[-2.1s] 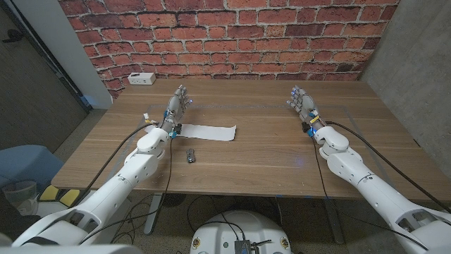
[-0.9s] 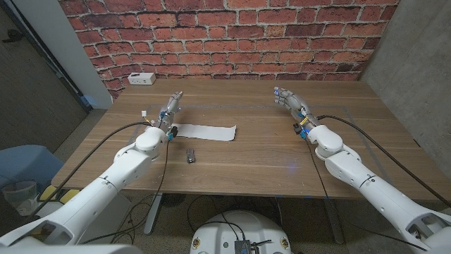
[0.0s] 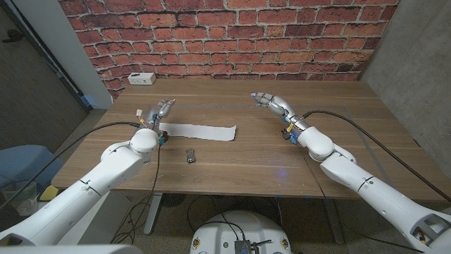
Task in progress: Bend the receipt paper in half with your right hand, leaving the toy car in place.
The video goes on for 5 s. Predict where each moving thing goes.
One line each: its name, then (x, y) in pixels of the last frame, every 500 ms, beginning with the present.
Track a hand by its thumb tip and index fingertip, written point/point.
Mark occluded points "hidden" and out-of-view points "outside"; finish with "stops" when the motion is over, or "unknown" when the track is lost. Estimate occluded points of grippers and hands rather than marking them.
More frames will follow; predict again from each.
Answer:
left robot hand: (166, 115)/(175, 100) (159, 119)/(168, 105) (150, 121)/(160, 108) (144, 121)/(154, 110) (140, 123)/(149, 112) (137, 124)/(144, 114) (138, 124)/(144, 115) (140, 125)/(149, 115) (144, 125)/(152, 118) (148, 125)/(153, 119) (149, 123)/(154, 119)
right robot hand: (256, 105)/(252, 95) (244, 111)/(237, 104) (233, 118)/(227, 113) (224, 126)/(218, 121) (218, 130)/(214, 126) (215, 135)/(211, 131) (215, 137)/(211, 134) (217, 138)/(214, 136) (219, 138)/(216, 136) stops

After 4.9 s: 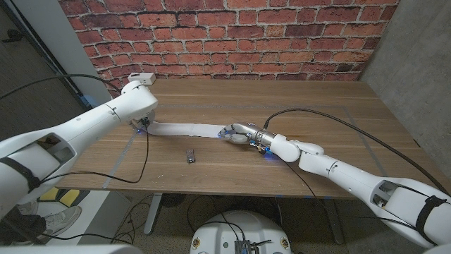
white receipt paper: (191, 130) (192, 128) (195, 126) (197, 123) (200, 122) (201, 122) (205, 122) (214, 121) (217, 124) (220, 126) (222, 128)
left robot hand: (149, 124)/(154, 119) (151, 120)/(156, 116) (156, 114)/(161, 109) (161, 109)/(168, 105) (168, 104)/(175, 100) (175, 101)/(182, 97) (183, 100)/(190, 96) (196, 98)/(203, 94) (203, 102)/(208, 100) (209, 106)/(214, 107) (214, 109)/(219, 112)
right robot hand: (220, 137)/(218, 135) (221, 136)/(218, 134) (221, 135)/(218, 133) (221, 135)/(219, 133) (223, 135)/(221, 133) (225, 136)/(223, 134) (226, 136)/(224, 135) (227, 136)/(225, 135) (228, 136)/(226, 134) stops

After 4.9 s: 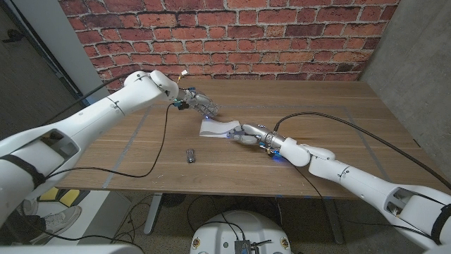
left robot hand: (214, 109)/(218, 112) (216, 108)/(220, 111) (217, 103)/(220, 108) (217, 93)/(220, 100) (223, 81)/(227, 85) (216, 79)/(220, 86) (210, 87)/(204, 97) (213, 90)/(210, 102) (217, 91)/(216, 106) (224, 90)/(223, 105) (230, 90)/(229, 106)
right robot hand: (229, 137)/(227, 134) (232, 125)/(230, 123) (239, 113)/(237, 110) (246, 103)/(243, 101) (242, 104)/(239, 102) (234, 113)/(230, 110) (231, 117)/(228, 114) (234, 117)/(231, 114) (237, 116)/(234, 114) (240, 115)/(236, 113) (242, 114)/(238, 113)

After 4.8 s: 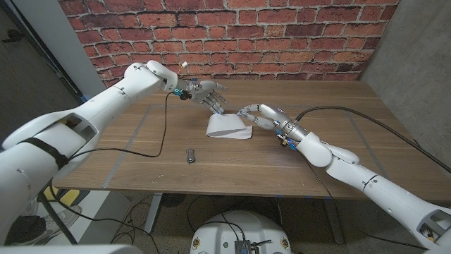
left robot hand: (228, 87)/(227, 103) (233, 94)/(231, 110) (237, 96)/(236, 112) (239, 98)/(239, 112) (244, 98)/(243, 114) (249, 100)/(247, 115) (248, 94)/(247, 108) (242, 93)/(240, 109) (237, 93)/(233, 110) (233, 97)/(226, 115) (229, 104)/(218, 122)
right robot hand: (241, 114)/(237, 113) (243, 114)/(239, 113) (244, 114)/(240, 113) (244, 114)/(241, 113) (245, 114)/(242, 113) (244, 116)/(241, 116) (236, 126)/(233, 127) (231, 132)/(228, 133) (228, 134)/(225, 134) (229, 136)/(226, 136) (231, 137)/(228, 135)

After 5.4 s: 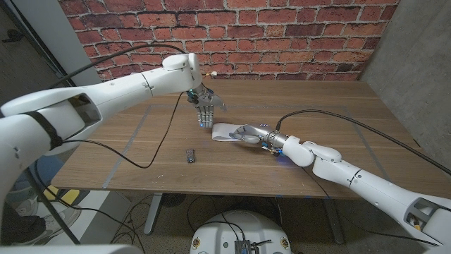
left robot hand: (225, 110)/(211, 127) (230, 111)/(217, 128) (234, 112)/(220, 128) (235, 112)/(221, 128) (236, 113)/(222, 129) (235, 117)/(221, 133) (236, 125)/(221, 137) (235, 123)/(222, 136) (236, 111)/(226, 128) (241, 87)/(236, 100) (232, 76)/(232, 84)
right robot hand: (233, 136)/(230, 135) (234, 135)/(231, 133) (235, 134)/(232, 132) (235, 132)/(232, 130) (236, 130)/(232, 129) (237, 129)/(233, 129) (237, 129)/(234, 129) (237, 128)/(234, 128) (237, 128)/(233, 128) (237, 126)/(233, 125) (241, 115)/(235, 114)

